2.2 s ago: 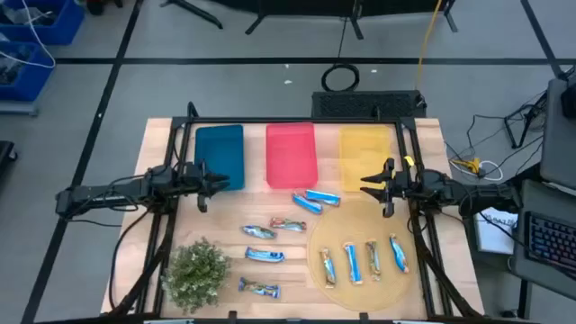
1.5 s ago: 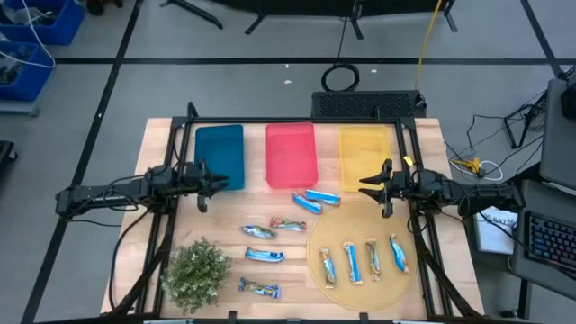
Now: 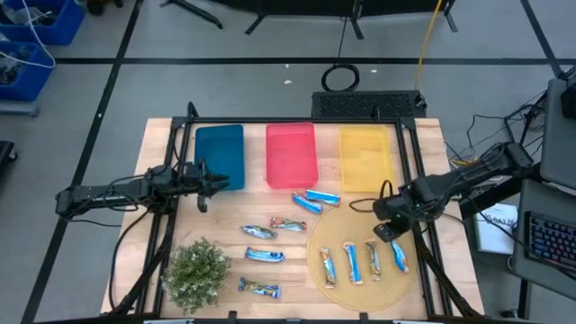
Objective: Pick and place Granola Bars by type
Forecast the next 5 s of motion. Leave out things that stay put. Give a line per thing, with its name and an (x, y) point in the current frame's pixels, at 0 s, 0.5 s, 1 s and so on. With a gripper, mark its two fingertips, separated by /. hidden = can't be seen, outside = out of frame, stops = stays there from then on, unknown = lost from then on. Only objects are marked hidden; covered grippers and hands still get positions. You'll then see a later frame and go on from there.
blue and orange granola bar: (399, 254) (399, 254) (397, 265) (388, 255) (383, 227) (381, 192) (379, 156) (368, 146) (361, 145) stops
beige granola bar: (373, 260) (373, 260) (371, 265) (365, 260) stops
blue granola bar: (353, 264) (353, 264) (350, 266) (344, 264) stops
round woven placemat: (362, 255) (362, 255) (360, 257) (352, 254) stops
robot's right gripper: (391, 239)/(394, 237) (392, 242)/(401, 237) (388, 252)/(396, 249) (386, 243)/(386, 243) (371, 219)/(371, 219) (371, 152)/(371, 152) (382, 136)/(382, 136) (372, 138)/(379, 134) (370, 191)/(375, 187) (364, 229)/(369, 224) (360, 245)/(367, 240)

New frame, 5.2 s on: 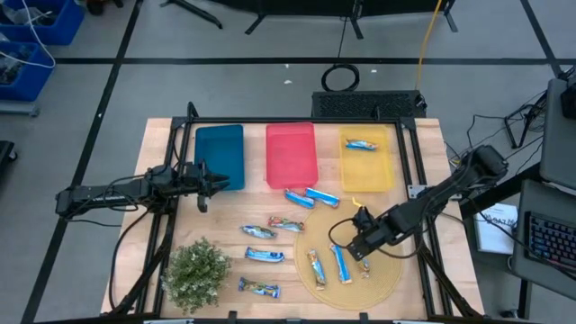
beige granola bar: (362, 257) (362, 257) (365, 255) hidden (373, 161) (367, 162) (361, 158) stops
robot's right gripper: (357, 246)/(364, 241) (354, 247)/(361, 242) (356, 244)/(357, 243) (345, 224)/(345, 223) (366, 150)/(366, 150) (360, 148)/(361, 147) (359, 150)/(363, 147) (331, 186)/(332, 182) (330, 244)/(331, 238) (336, 260)/(339, 255) (337, 256)/(340, 251)

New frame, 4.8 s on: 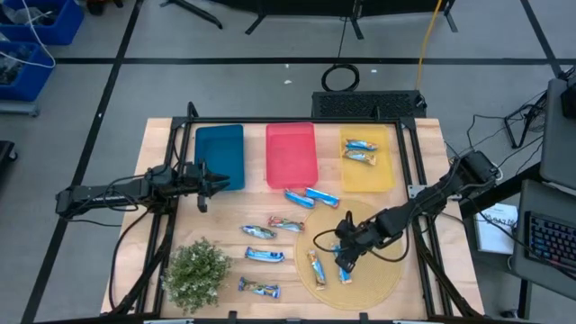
blue granola bar: (341, 263) (341, 265) (341, 266) (334, 233) (362, 162) (363, 169) (356, 174) stops
robot's right gripper: (340, 256)/(343, 252) (336, 258)/(339, 253) (333, 258)/(334, 257) (330, 223)/(330, 223) (360, 158)/(360, 158) (358, 165)/(359, 165) (340, 176)/(344, 171) (328, 236)/(327, 230) (317, 260)/(319, 249) (317, 272)/(321, 263) (314, 280)/(319, 271)

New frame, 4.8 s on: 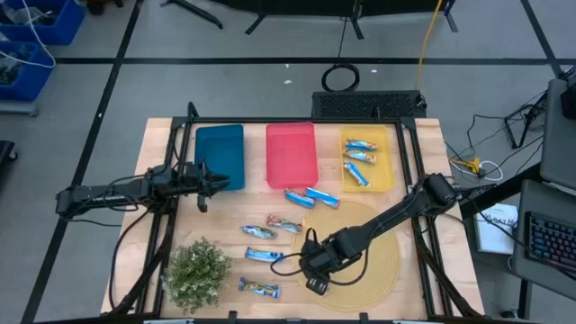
gold and blue granola bar: (317, 275) (317, 275) hidden hidden (376, 166) (377, 167) (377, 170) (372, 168) stops
robot's right gripper: (317, 276)/(321, 267) (314, 278)/(318, 270) (314, 276)/(315, 275) (313, 238)/(313, 237) (368, 151)/(369, 150) (372, 157)/(372, 157) (375, 165)/(379, 164) (362, 159)/(365, 157) (360, 166)/(362, 162) (359, 197)/(358, 190) (362, 195)/(361, 190)

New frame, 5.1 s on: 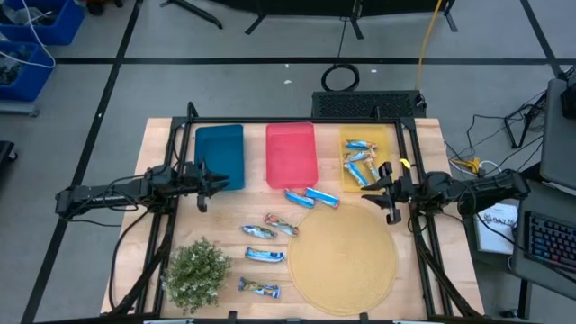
red and silver granola bar: (282, 225) (282, 225) (282, 225) (282, 225) (282, 224) (282, 224) (291, 198) (300, 173) (306, 151) (299, 148) (299, 148)
robot's left gripper: (230, 178)/(230, 183) (230, 178)/(229, 183) (272, 198)/(270, 207) (282, 222)/(276, 235) (285, 222)/(282, 233) (288, 221)/(287, 222) (293, 168)/(293, 168) (294, 146)/(294, 147) (295, 150)/(296, 160) (302, 189)/(299, 200) (301, 193)/(299, 204)

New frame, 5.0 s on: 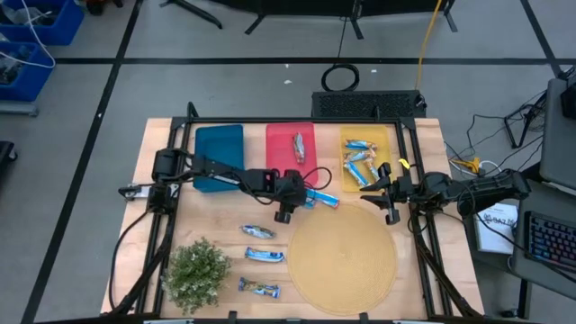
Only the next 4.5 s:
blue granola bar: (300, 199) (298, 203) (301, 211) (294, 168) (288, 155) (286, 161) stops
robot's left gripper: (301, 193)/(299, 204) (298, 206)/(297, 208) (301, 211)/(301, 212) (291, 159)/(291, 159) (286, 146)/(286, 147) (300, 163)/(300, 173) (310, 184)/(307, 197) (318, 188)/(314, 201) (314, 187)/(312, 199) (313, 208)/(312, 210)

